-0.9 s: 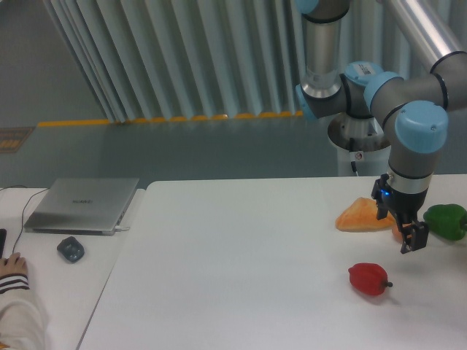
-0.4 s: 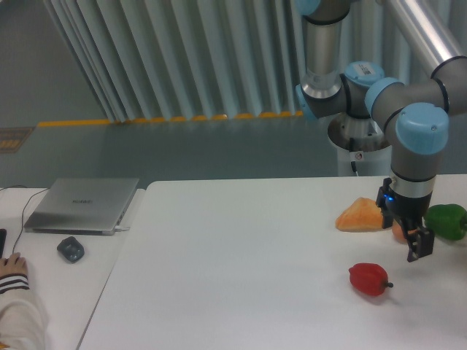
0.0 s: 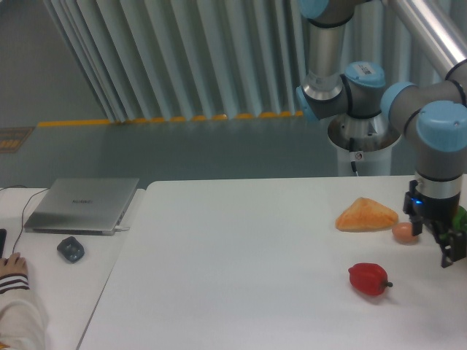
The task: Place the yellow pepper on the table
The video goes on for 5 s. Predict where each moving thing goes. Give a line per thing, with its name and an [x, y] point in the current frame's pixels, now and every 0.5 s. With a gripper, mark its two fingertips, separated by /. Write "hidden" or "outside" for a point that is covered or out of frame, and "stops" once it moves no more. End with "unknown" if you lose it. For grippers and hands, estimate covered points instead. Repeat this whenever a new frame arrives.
gripper: [447, 263]/[418, 235] outside/[464, 239] outside outside outside outside outside outside outside outside outside

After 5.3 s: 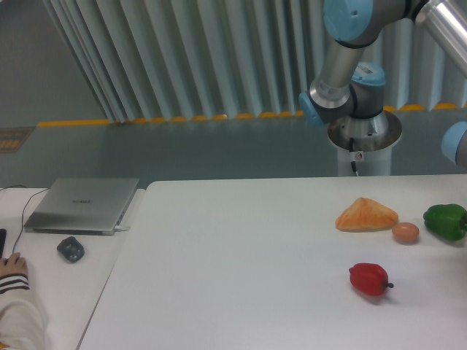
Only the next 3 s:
yellow bell pepper: hidden hidden hidden [443, 258] [437, 261] [429, 264] [416, 268]
gripper: outside outside outside [459, 261]/[450, 247] [442, 266]/[434, 252] [438, 271]/[429, 255] [442, 277]/[421, 243]

